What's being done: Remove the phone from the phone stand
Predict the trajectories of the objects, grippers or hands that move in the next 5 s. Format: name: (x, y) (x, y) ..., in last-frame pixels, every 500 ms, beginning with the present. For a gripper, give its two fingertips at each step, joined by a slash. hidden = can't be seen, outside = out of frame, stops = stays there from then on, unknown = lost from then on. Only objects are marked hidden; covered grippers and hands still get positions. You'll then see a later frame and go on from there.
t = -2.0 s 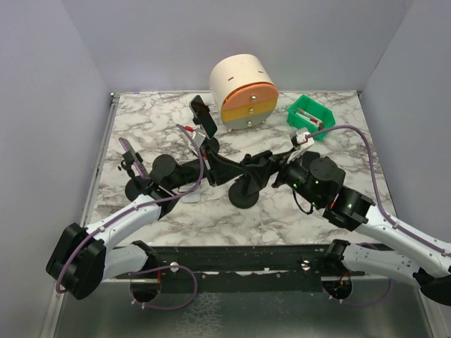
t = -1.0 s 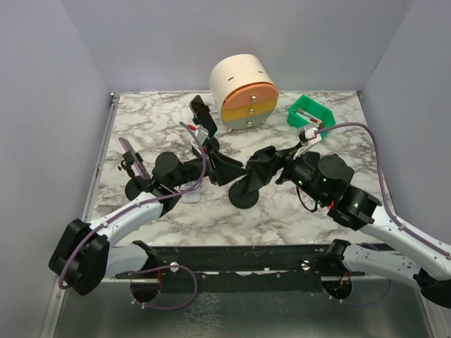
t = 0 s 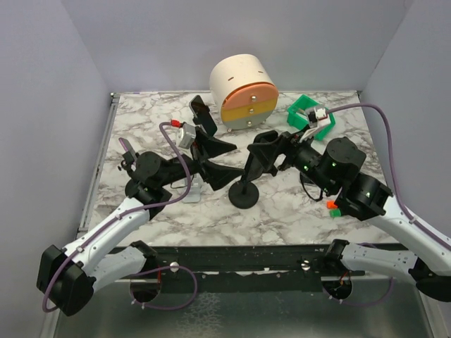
black phone: (254, 163) (253, 151) (254, 144) (254, 145) (252, 140) (248, 134) (243, 130) (238, 136) (241, 147) (242, 149) (262, 142)
robot's left gripper: (236, 145)/(244, 168) (246, 155)/(252, 169) (250, 154)/(250, 155) (248, 157)/(248, 159) (246, 154)/(246, 155) (243, 149)/(243, 150) (240, 143)/(240, 144) (235, 150)/(235, 150) (236, 161)/(236, 162) (236, 164)/(236, 165) (219, 151)/(224, 178)
robot's right gripper: (250, 145)/(268, 139) (247, 137)/(266, 133) (248, 131)/(268, 129) (248, 139)/(269, 135) (248, 146)/(268, 139) (244, 143)/(263, 134) (248, 141)/(268, 134) (257, 156)/(267, 141) (251, 158)/(253, 146) (244, 160)/(244, 156) (264, 148)/(266, 145)

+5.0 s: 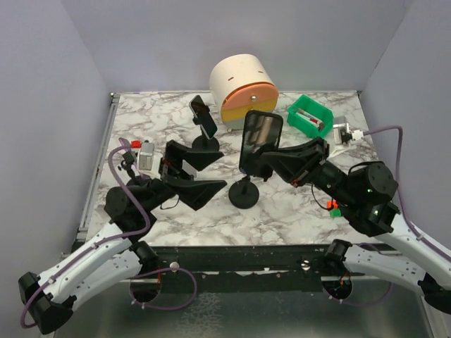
black phone: (260, 144) (289, 125) (295, 151) (280, 158) (280, 159) (281, 160) stops
robot's left gripper: (222, 152)/(226, 179) (174, 135)/(199, 149) (174, 144)/(200, 156) (181, 147)/(206, 161) (185, 148)/(209, 163) (187, 149)/(210, 164) (188, 149)/(212, 164) (189, 150)/(213, 165) (190, 150)/(213, 165) (197, 152)/(219, 168) (196, 152)/(219, 168)
robot's right gripper: (263, 151)/(264, 148) (289, 130)/(292, 130) (294, 154)/(297, 155) (280, 161)/(282, 162) (281, 160)/(283, 161) (282, 161)/(286, 164) (284, 162)/(289, 165) (289, 161)/(296, 166) (297, 155)/(305, 160) (294, 156)/(301, 156) (269, 188)/(276, 185)

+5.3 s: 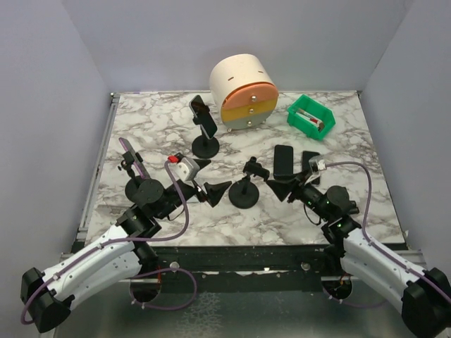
black clamp phone stand with jointed stem: (247, 184) (247, 184) (246, 184) (241, 184) (230, 169) (219, 158) (211, 173) (239, 181) (247, 186) (248, 189) (250, 191)
robot's left gripper: (211, 160)/(231, 180) (194, 148)/(216, 173) (188, 153)/(210, 177) (184, 155)/(206, 178) (179, 156)/(203, 178) (165, 153)/(191, 175) (153, 152)/(181, 172) (182, 154)/(206, 171) (214, 159)/(234, 175) (232, 158)/(250, 175) (234, 155)/(252, 173)
robot's right gripper: (267, 181)/(273, 177) (249, 183)/(257, 175) (244, 175)/(250, 169) (235, 176)/(237, 174) (224, 169)/(226, 166) (212, 148)/(214, 145) (201, 168)/(202, 165) (235, 176)/(237, 174) (239, 178)/(242, 176) (239, 182)/(248, 173) (240, 199)/(254, 182)

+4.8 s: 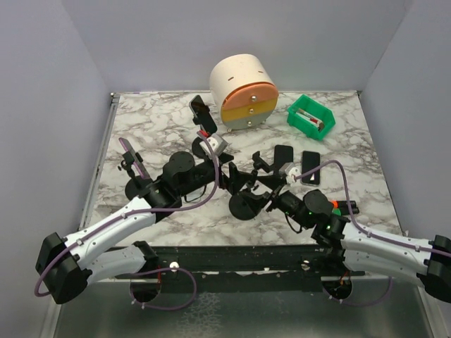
black clamp phone stand with jointed stem: (248, 189) (252, 195) (254, 196) (255, 198) (254, 193) (239, 148) (216, 124) (189, 114) (166, 108) (167, 113) (167, 118)
robot's left gripper: (235, 158)/(253, 175) (235, 160)/(251, 181) (241, 165)/(255, 186) (258, 171)/(267, 193) (267, 181)/(268, 185) (257, 143)/(261, 149) (204, 96)/(212, 100) (167, 79)/(174, 80) (158, 77)/(165, 76) (155, 94)/(160, 92) (157, 97)/(162, 95)
robot's right gripper: (240, 193)/(255, 177) (247, 215)/(256, 193) (262, 204)/(273, 182) (273, 202)/(284, 179) (277, 199)/(288, 176) (278, 198)/(289, 175) (279, 197)/(291, 174) (284, 198)/(296, 174) (281, 198)/(294, 176) (278, 196)/(291, 175) (279, 194)/(293, 174)

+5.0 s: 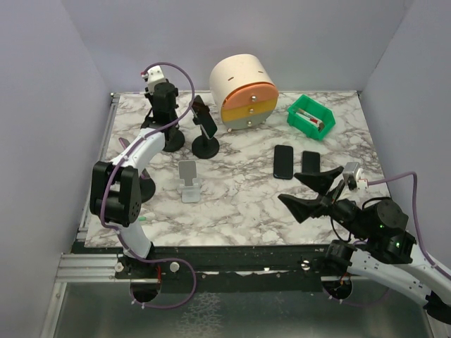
black phone with silver edge: (203, 116) (203, 116) (203, 116) (203, 116) (203, 116) (203, 116) (203, 116) (205, 116) (207, 117) (220, 127) (238, 160)
black round-base phone stand: (204, 135) (204, 135) (204, 135) (204, 135) (204, 135) (204, 135) (204, 135) (205, 136) (207, 139) (222, 146) (242, 176)
robot's left gripper: (157, 97)/(162, 95) (145, 94)/(167, 86) (126, 90)/(150, 74) (184, 119)/(204, 107) (184, 113)/(199, 102) (187, 109)/(196, 104) (193, 108)/(201, 104) (197, 108)/(199, 107) (198, 105)/(200, 105) (217, 112)/(219, 112) (240, 155)/(240, 155)
robot's right gripper: (279, 194)/(293, 174) (278, 193)/(292, 173) (271, 192)/(285, 173) (262, 192)/(277, 176) (262, 191)/(277, 176) (265, 190)/(279, 175) (265, 189)/(280, 175) (265, 189)/(280, 175) (267, 187)/(283, 173) (281, 177)/(299, 161) (286, 178)/(304, 161)

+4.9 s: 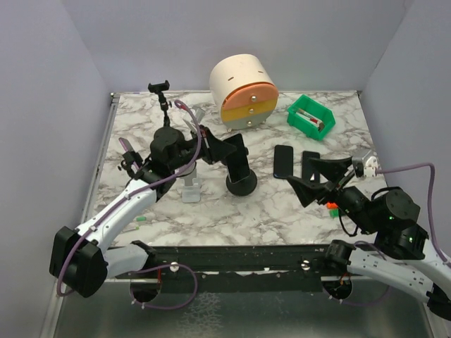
black phone with silver edge: (237, 157) (245, 170) stops
black round-base phone stand: (240, 175) (248, 183) (242, 185) stops
robot's left gripper: (235, 145)/(235, 145) (246, 159)/(247, 160) (244, 162)/(245, 163) (240, 155)/(245, 159) (219, 138)/(233, 150) (195, 139)/(219, 154) (192, 139)/(216, 156) (189, 139)/(213, 155) (190, 139)/(214, 155) (193, 141)/(217, 157) (197, 148)/(221, 162)
robot's right gripper: (287, 176)/(306, 158) (275, 183)/(296, 172) (268, 182)/(289, 173) (261, 177)/(283, 168) (259, 168)/(283, 157) (235, 160)/(259, 147) (238, 164)/(259, 153) (232, 163)/(252, 152) (229, 164)/(249, 154) stops

